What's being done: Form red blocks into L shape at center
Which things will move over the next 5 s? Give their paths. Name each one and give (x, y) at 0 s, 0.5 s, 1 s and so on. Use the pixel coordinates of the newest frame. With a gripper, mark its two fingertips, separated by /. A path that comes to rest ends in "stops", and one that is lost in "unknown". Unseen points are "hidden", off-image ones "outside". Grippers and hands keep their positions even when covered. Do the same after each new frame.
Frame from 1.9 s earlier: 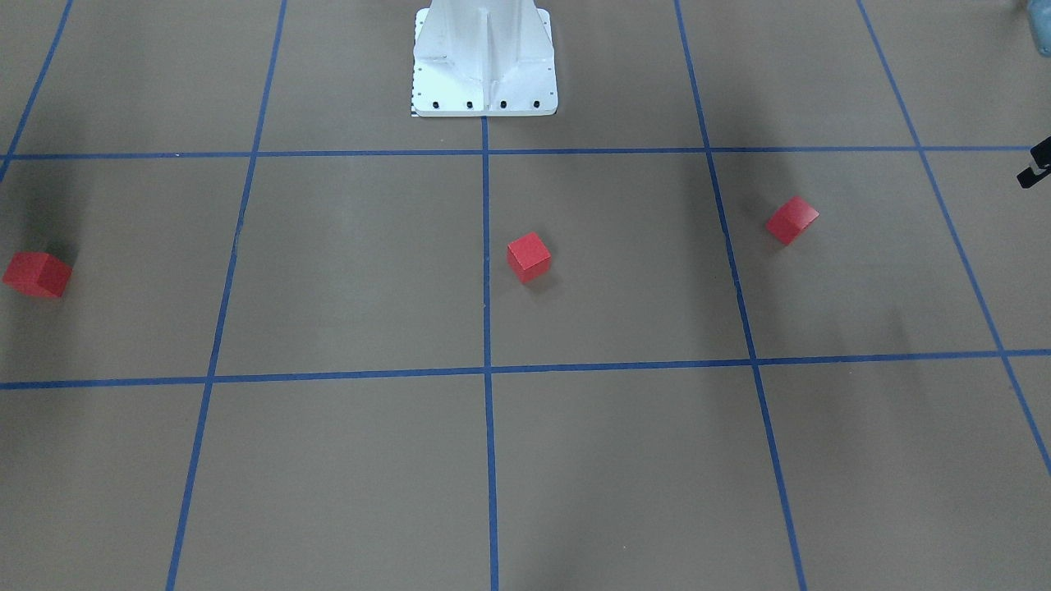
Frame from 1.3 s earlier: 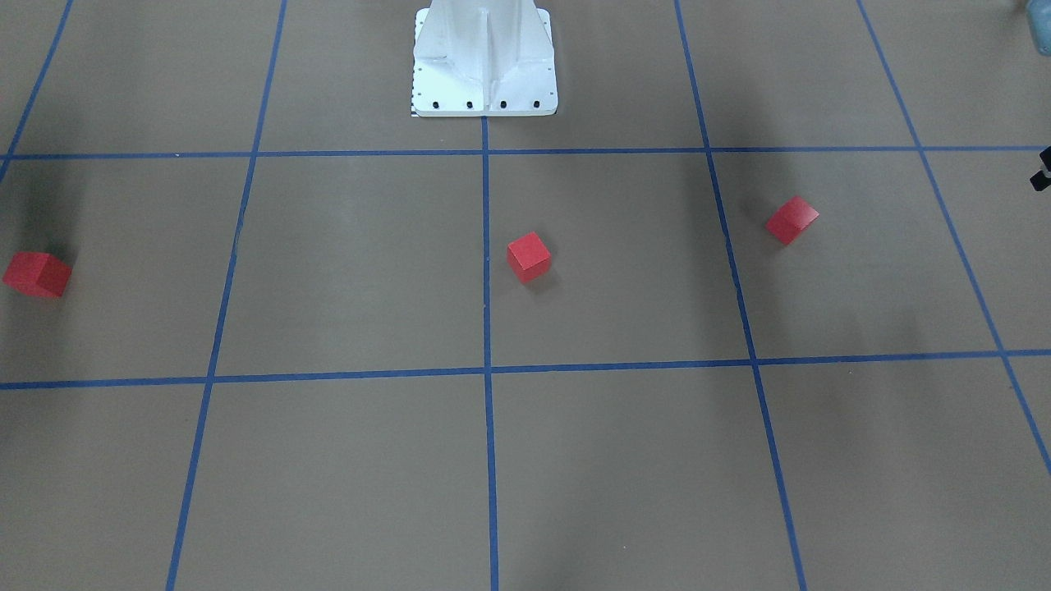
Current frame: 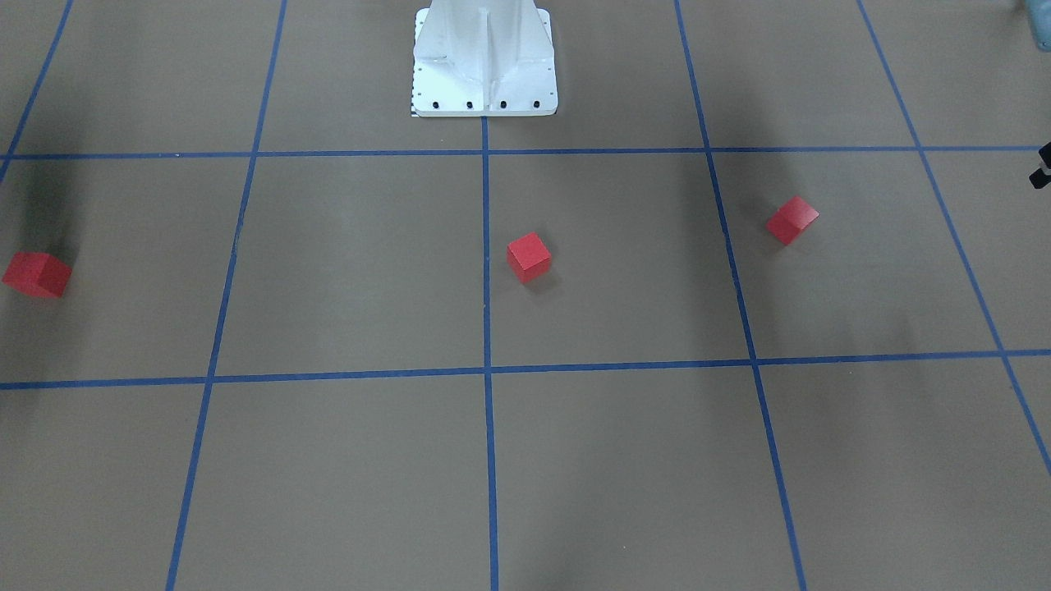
red block: (36, 274) (36, 274) (36, 274) (36, 274) (54, 272) (77, 269) (100, 266) (250, 256) (423, 243) (449, 233) (471, 222)
robot's right gripper: outside outside (9, 270)/outside (56, 271)/outside (58, 272)/outside (52, 275)/(15, 275) (106, 263)/(70, 266) (304, 255)/(270, 257) (440, 244)/(406, 244) (491, 227)/(458, 227) (502, 220)/(471, 218)

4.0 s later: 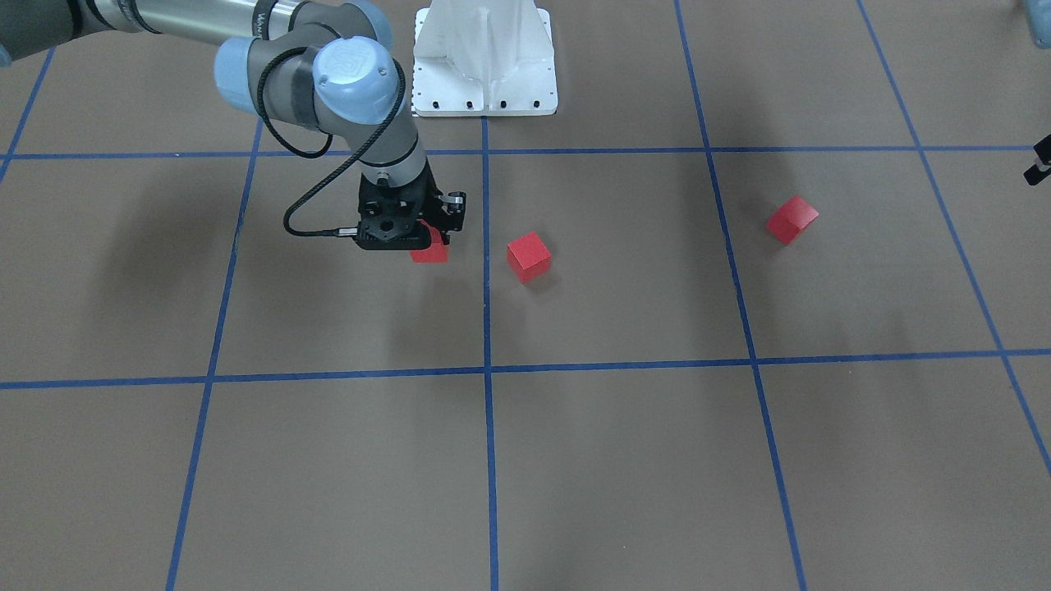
red block: (429, 243) (450, 233) (472, 222) (486, 215) stops
robot's left gripper: outside/(1031, 181) outside/(1031, 181) outside/(1031, 181) outside/(1030, 181) outside/(1027, 179) outside/(1026, 179) (1027, 193)/(975, 194) (829, 201)/(784, 213) (629, 204)/(582, 228) (565, 211)/(518, 234) (548, 236)/(502, 260)
robot's right gripper: (442, 244)/(408, 244) (492, 227)/(459, 227) (502, 220)/(471, 218) (502, 219)/(471, 217) (505, 220)/(467, 217) (521, 214)/(466, 215) (482, 226)/(423, 227) (345, 259)/(282, 259) (206, 285)/(138, 286) (151, 286)/(83, 288) (146, 285)/(77, 287)

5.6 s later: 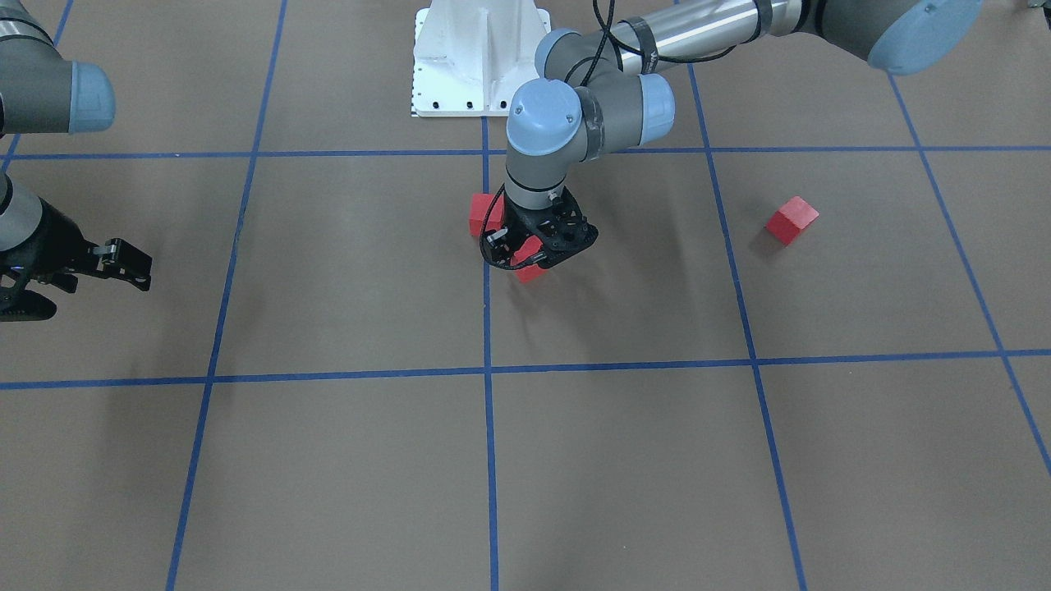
red block: (527, 256) (512, 260) (496, 265) (486, 266) (484, 259) (483, 255) stops
robot's left gripper: (543, 246)/(504, 266) (535, 259)/(506, 268) (518, 261)/(486, 261) (499, 266)/(468, 262) (500, 257)/(469, 254) (498, 253)/(467, 250) stops

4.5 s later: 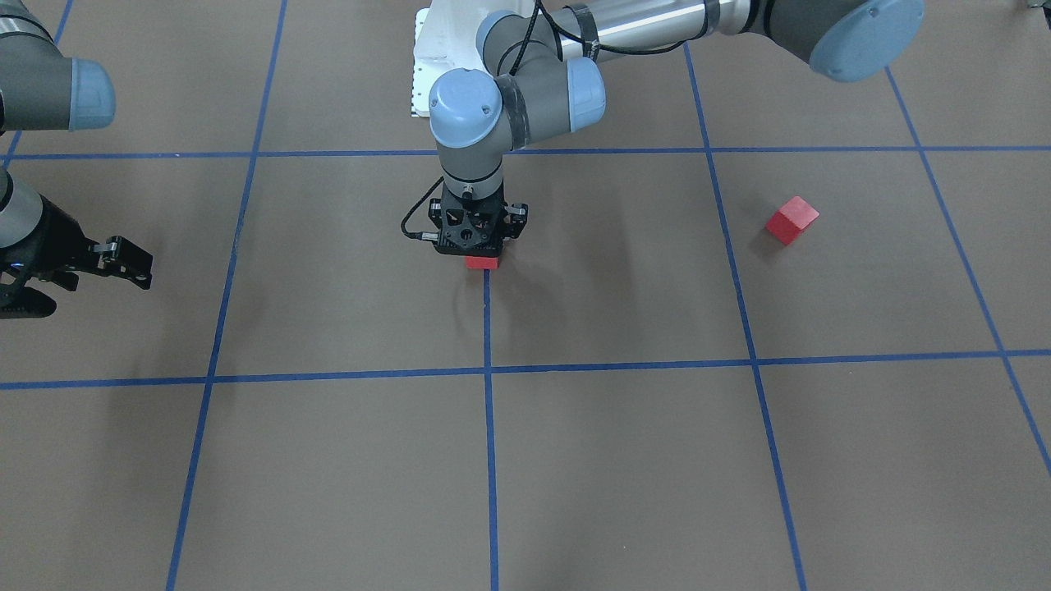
robot's left gripper: (498, 246)/(467, 244) (497, 245)/(466, 243) (497, 245)/(466, 243) (496, 243)/(465, 242) (499, 241)/(468, 240) (501, 242)/(470, 241) (501, 241)/(470, 240) (500, 240)/(470, 239) (502, 239)/(467, 238) (509, 234)/(455, 232) (559, 196)/(501, 192)

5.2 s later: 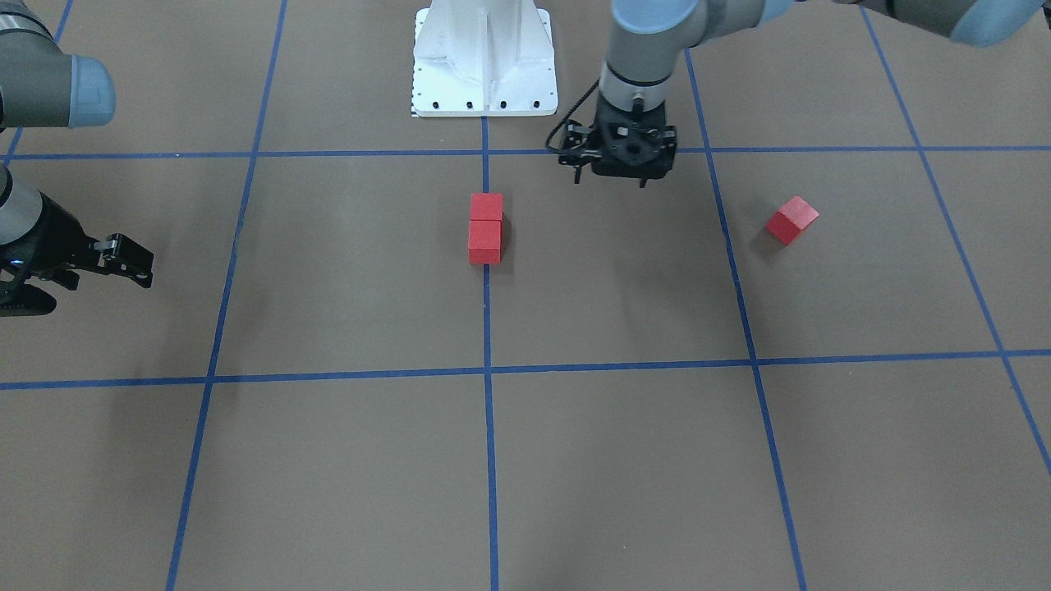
red block: (792, 220) (792, 220) (792, 220) (792, 220) (792, 220) (792, 220) (791, 220) (787, 220) (725, 224) (637, 240) (575, 250)
robot's left gripper: (638, 186)/(579, 182) (830, 194)/(772, 201) (850, 219)/(815, 250) (831, 225)/(801, 257) (822, 218)/(790, 249) (822, 208)/(790, 238) (814, 207)/(783, 235) (801, 214)/(780, 233) (745, 211)/(728, 230) (634, 237)/(623, 264) (573, 244)/(570, 273)

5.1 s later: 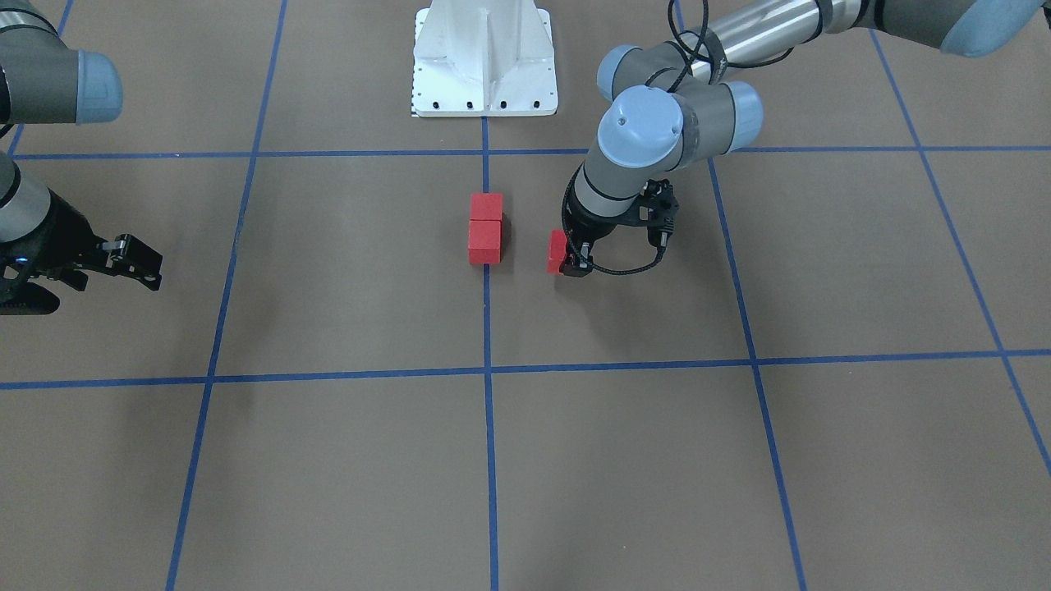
red block: (565, 251) (541, 242) (526, 237) (523, 240) stops
robot's left gripper: (567, 242)/(565, 271) (542, 227)/(542, 256) (523, 230)/(524, 259) (522, 235)/(524, 264) (520, 233)/(521, 261) (520, 231)/(521, 260) (518, 230)/(519, 259) (518, 229)/(518, 257) (517, 228)/(518, 256) (518, 227)/(518, 257) (517, 215)/(517, 263)

